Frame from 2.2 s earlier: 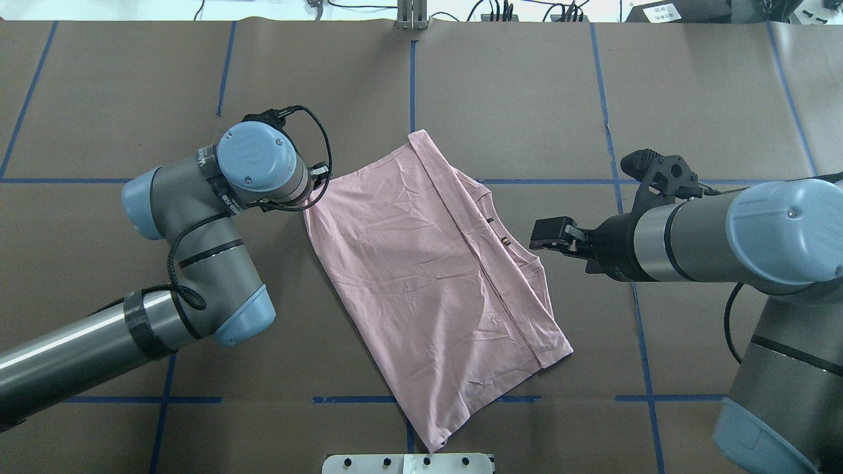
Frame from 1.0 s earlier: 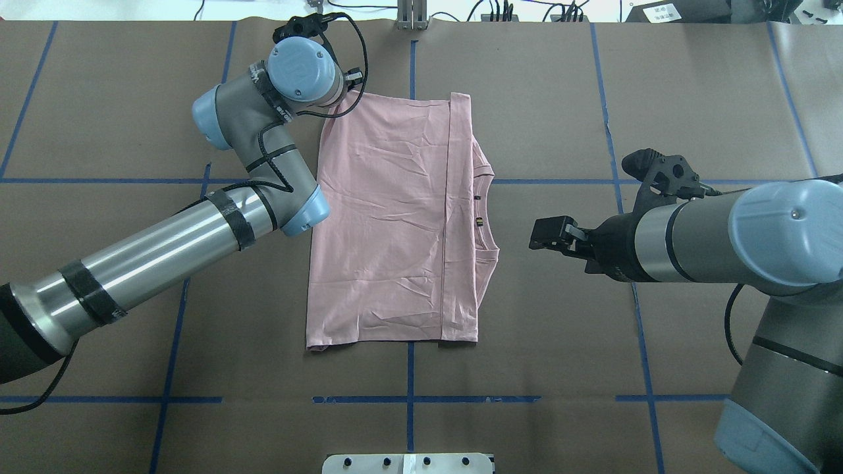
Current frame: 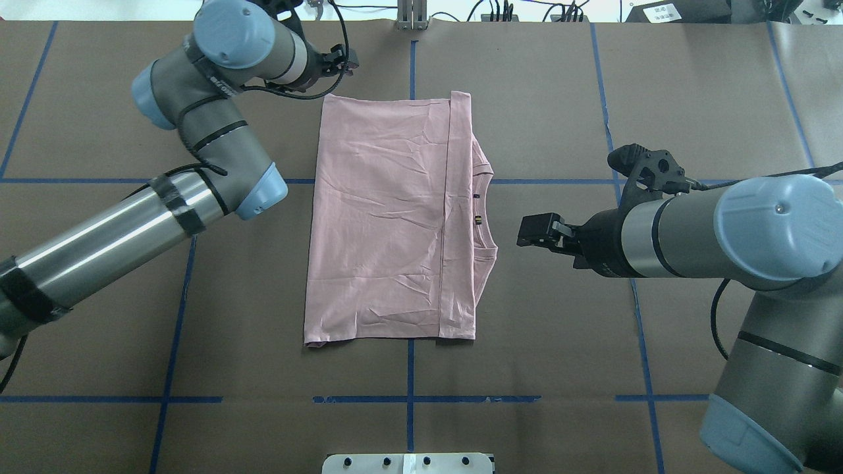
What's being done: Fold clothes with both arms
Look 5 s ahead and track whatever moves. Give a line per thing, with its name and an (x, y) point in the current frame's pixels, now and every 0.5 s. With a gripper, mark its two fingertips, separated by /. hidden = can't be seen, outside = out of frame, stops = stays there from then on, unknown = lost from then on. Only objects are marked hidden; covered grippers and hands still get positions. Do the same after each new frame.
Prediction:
robot's left gripper: (303, 87)/(346, 73) (245, 147)/(290, 125) (276, 274)/(314, 241) (291, 333)/(328, 297) (291, 355)/(330, 319) (294, 359)/(330, 326) (307, 350)/(323, 335) (318, 339)/(318, 338) (317, 329)/(318, 328) stops
robot's right gripper: (523, 238)/(574, 259) (542, 233)/(598, 243) (553, 233)/(611, 238) (545, 228)/(603, 236) (539, 223)/(597, 231) (536, 224)/(594, 232) (537, 222)/(595, 230) (538, 223)/(595, 231) (518, 241)/(574, 257) (463, 264)/(513, 291) (441, 282)/(486, 308)

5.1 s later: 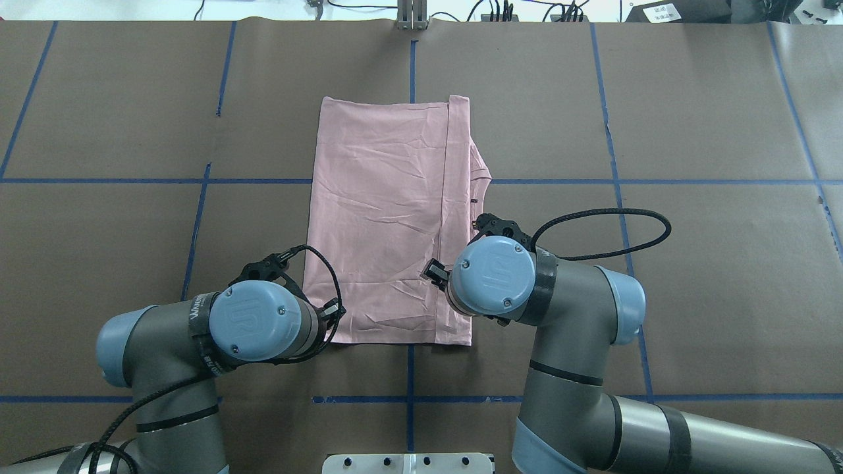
pink shirt: (394, 222) (394, 222) (394, 222) (394, 222) (394, 222) (394, 222) (394, 222) (394, 223) (396, 236) (402, 254) (405, 243)
robot's left gripper: (318, 332)/(319, 331) (318, 334)/(319, 333) (318, 334)/(319, 333) (318, 334)/(319, 333) (318, 334)/(319, 333) (318, 333)/(319, 332) (319, 334)/(320, 333) (320, 334)/(321, 333) (324, 336)/(325, 335) (327, 372)/(329, 371) (323, 367)/(325, 367)
robot's right gripper: (440, 283)/(485, 310) (435, 296)/(478, 322) (443, 300)/(482, 323) (443, 300)/(481, 323) (449, 304)/(474, 319) (457, 311)/(459, 312) (454, 309)/(456, 310) (453, 309)/(455, 310) (458, 316)/(460, 317) (467, 338)/(470, 339) (470, 314)/(472, 315)

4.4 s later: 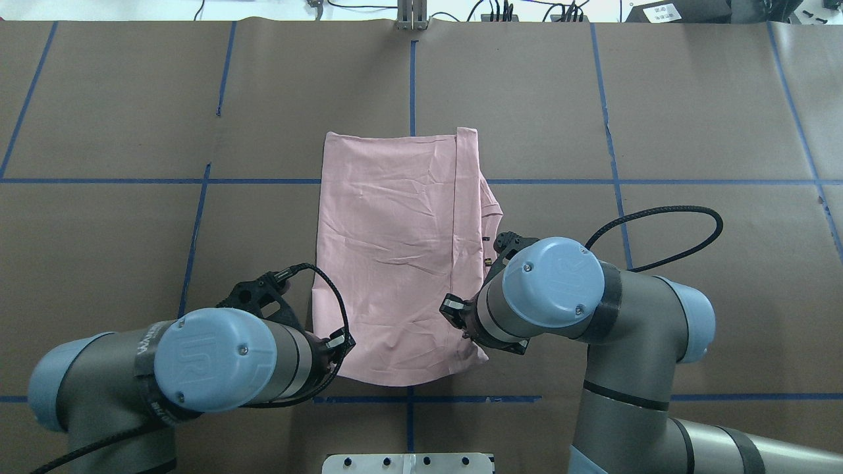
pink shirt: (402, 257) (404, 246) (407, 235) (411, 225) (409, 209) (412, 189) stops
robot's left gripper: (327, 362)/(328, 361) (327, 380)/(328, 379) (317, 304)/(318, 303) (327, 266)/(329, 265) (320, 189)/(320, 188) (284, 130)/(304, 117) (267, 126)/(305, 102) (184, 84)/(229, 66) outside/(32, 28) outside outside
robot's right gripper: (468, 333)/(470, 334) (467, 329)/(469, 330) (475, 263)/(477, 264) (461, 225)/(463, 226) (452, 167)/(453, 169) (448, 119)/(460, 129) (469, 70)/(504, 98) (552, 19)/(598, 37) (738, 17)/(796, 11) outside outside

